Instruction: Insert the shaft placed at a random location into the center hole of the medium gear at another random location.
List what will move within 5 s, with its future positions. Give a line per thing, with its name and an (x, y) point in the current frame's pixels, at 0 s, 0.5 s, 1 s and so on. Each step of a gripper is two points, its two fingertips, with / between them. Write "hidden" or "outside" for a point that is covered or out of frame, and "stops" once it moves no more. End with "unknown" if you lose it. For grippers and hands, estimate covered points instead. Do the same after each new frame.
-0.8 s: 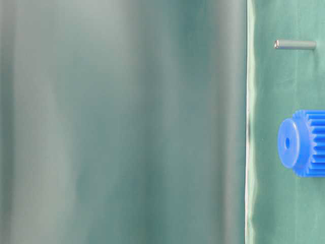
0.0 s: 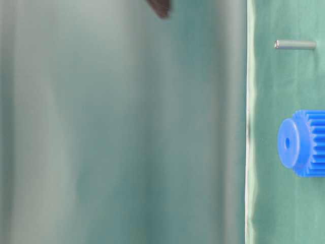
silver metal shaft: (295, 45) (295, 45) (295, 45) (295, 45) (284, 47) (251, 49) (237, 58) (241, 84) (244, 119) (247, 146) (260, 145)
black robot gripper: (166, 18)/(162, 16) (216, 32)/(206, 30) (265, 46)/(250, 43) (282, 51)/(272, 49) (269, 53)/(264, 52) (235, 55)/(232, 54) (221, 65)/(218, 63) (225, 91)/(222, 90) (227, 126)/(224, 124) (230, 154)/(227, 151) (242, 153)/(239, 151)

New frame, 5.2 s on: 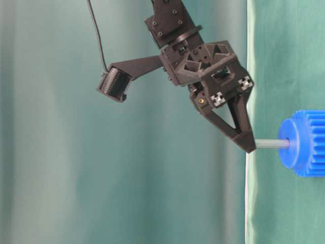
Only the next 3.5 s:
silver metal shaft: (270, 144) (283, 143) hidden hidden hidden hidden (301, 143) (301, 143)
black robot gripper: (251, 152)/(248, 150) (266, 151)/(262, 149) (285, 151)/(281, 149) (285, 153)/(281, 150) (291, 156)/(275, 148) (249, 145)/(238, 137) (207, 134)/(200, 126) (198, 97)/(192, 93)

